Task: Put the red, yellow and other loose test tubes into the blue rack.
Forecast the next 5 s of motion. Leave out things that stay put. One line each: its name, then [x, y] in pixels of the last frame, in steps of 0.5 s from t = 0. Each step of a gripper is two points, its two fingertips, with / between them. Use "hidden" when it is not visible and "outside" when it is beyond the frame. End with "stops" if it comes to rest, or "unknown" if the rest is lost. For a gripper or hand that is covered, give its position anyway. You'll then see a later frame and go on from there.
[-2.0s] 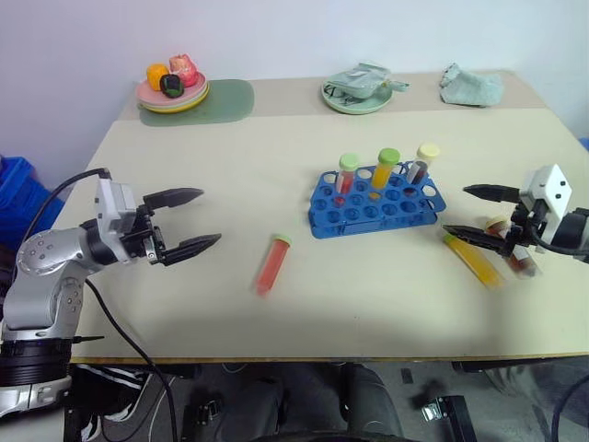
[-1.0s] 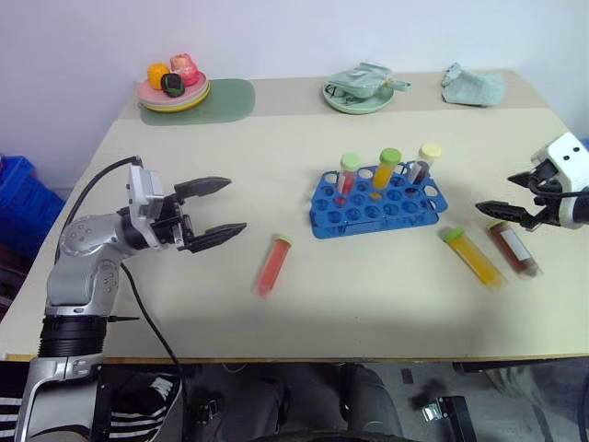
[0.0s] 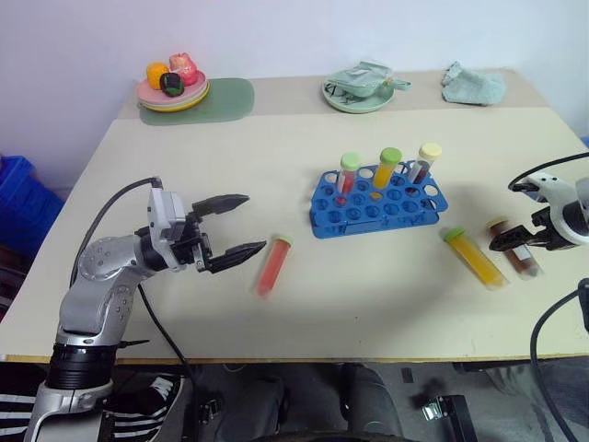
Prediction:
brown test tube with cream cap: [514, 249] [514, 247] [512, 243] [491, 196] [470, 164] [433, 175] [427, 176] [424, 178] [424, 188] stops
yellow test tube with green cap: [475, 259] [474, 258] [473, 257] [470, 255] [466, 254] stops
left gripper: [249, 198]/[267, 242] [248, 198]/[266, 243] [248, 197]/[266, 242] [246, 191]/[262, 237] [241, 183]/[257, 229] [240, 182]/[255, 228] [237, 181]/[253, 228] [237, 181]/[253, 228] [237, 182]/[253, 228] [246, 185]/[263, 231] [251, 190]/[268, 236]
right gripper: [523, 219]/[490, 247] [518, 228]/[500, 251] [516, 228]/[500, 248] [500, 194]/[476, 202] [478, 171]/[447, 170] [442, 178]/[414, 180] [437, 177]/[410, 180] [434, 179]/[409, 182] [453, 169]/[415, 185] [470, 206]/[441, 232] [475, 223]/[449, 251]

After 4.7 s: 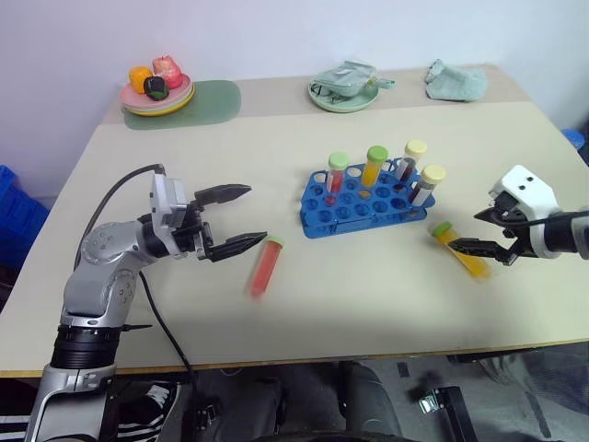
yellow test tube with green cap: [462, 251] [463, 252] [464, 252] [464, 252] [457, 256] [456, 257] [459, 254] [423, 229] [408, 179] [397, 170] [383, 181]
left gripper: [251, 188]/[268, 233] [251, 192]/[268, 237] [251, 196]/[269, 242] [251, 199]/[270, 245] [251, 199]/[270, 245] [251, 197]/[270, 243] [251, 196]/[269, 241] [250, 195]/[268, 241] [247, 191]/[266, 236] [244, 187]/[262, 232] [242, 186]/[259, 231]
right gripper: [473, 216]/[447, 244] [477, 227]/[451, 255] [480, 238]/[455, 266] [483, 247]/[460, 272] [487, 257]/[468, 278] [482, 258]/[462, 277] [473, 252]/[456, 269] [435, 233]/[419, 251] [418, 186]/[394, 198] [406, 175]/[380, 181] [392, 186]/[369, 190]

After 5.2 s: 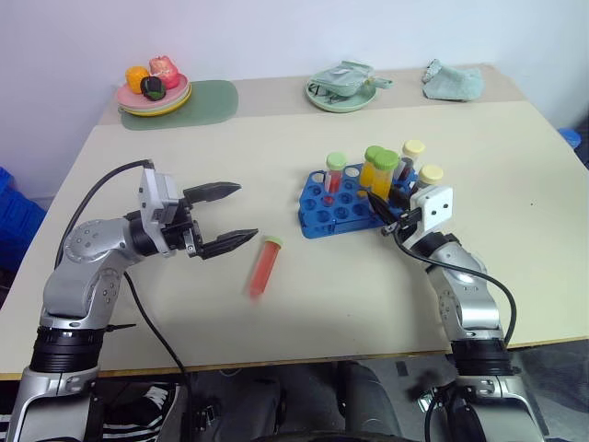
yellow test tube with green cap: [381, 182] [385, 181] [386, 182] [385, 186] [384, 192] [383, 197] [386, 198] stops
left gripper: [241, 186]/[259, 230] [239, 183]/[257, 228] [238, 183]/[257, 228] [239, 183]/[257, 228] [239, 183]/[257, 228] [239, 183]/[257, 228] [232, 199]/[253, 238] [234, 210]/[262, 241] [240, 219]/[274, 237] [250, 236]/[283, 265] [256, 236]/[287, 264]
right gripper: [390, 188]/[367, 192] [394, 185]/[371, 190] [395, 186]/[372, 190] [396, 187]/[370, 194] [398, 186]/[365, 200] [397, 192]/[364, 215] [399, 200]/[383, 236] [394, 209]/[392, 255] [391, 212]/[387, 257] [394, 215]/[390, 261] [395, 221]/[392, 265]

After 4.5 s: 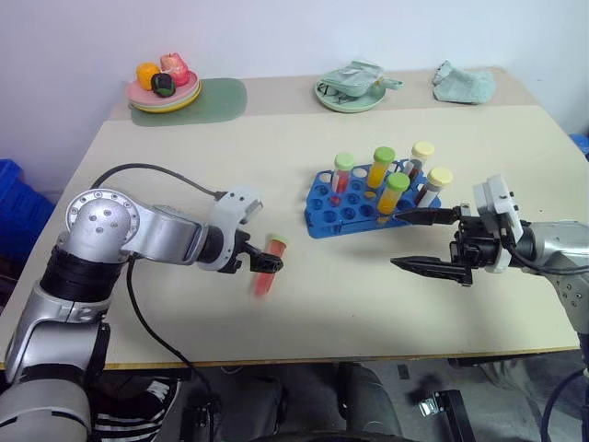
red test tube with green cap: [270, 265] [269, 265] [268, 265] [268, 265] [268, 265] [269, 265] [270, 265] [261, 241] [265, 206] [290, 171] [339, 177]
left gripper: [250, 236]/[283, 265] [256, 236]/[287, 264] [261, 237]/[292, 262] [264, 241]/[293, 265] [263, 242]/[292, 266] [263, 249]/[286, 267] [264, 257]/[281, 267] [255, 234]/[272, 241] [258, 197]/[277, 204] [283, 163]/[302, 172] [336, 166]/[351, 181]
right gripper: [394, 215]/[390, 261] [395, 221]/[392, 265] [396, 226]/[393, 270] [398, 230]/[395, 274] [398, 230]/[395, 274] [399, 229]/[395, 274] [399, 228]/[395, 272] [399, 227]/[395, 271] [404, 220]/[399, 263] [417, 210]/[406, 251] [415, 205]/[403, 245]

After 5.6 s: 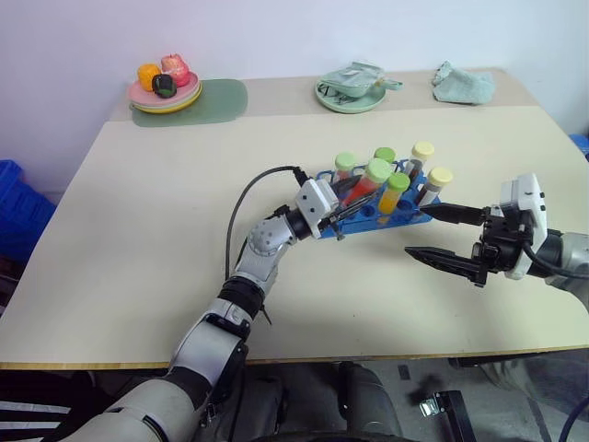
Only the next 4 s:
brown test tube with cream cap: [431, 192] [431, 192] [431, 192] [431, 192] [431, 192] [431, 192] [431, 192] [427, 201] [420, 215]
yellow test tube with green cap: [391, 199] [391, 199] [391, 199] [391, 199] [391, 199] [391, 199] [391, 199] [389, 206] [386, 219]
red test tube with green cap: [364, 187] [367, 193] [361, 191] [355, 190] [358, 190] [352, 203] [351, 205] [351, 212] [351, 224]
left gripper: [362, 176]/[376, 192] [366, 181]/[380, 199] [357, 182]/[372, 196] [349, 180]/[366, 194] [353, 179]/[372, 195] [345, 183]/[376, 210] [348, 181]/[379, 215] [324, 193]/[354, 223] [282, 213]/[313, 235]
right gripper: [419, 208]/[404, 249] [424, 210]/[409, 250] [425, 208]/[409, 249] [425, 205]/[408, 247] [423, 205]/[408, 247] [423, 205]/[408, 247] [423, 205]/[408, 247] [421, 215]/[400, 251] [417, 231]/[387, 257]

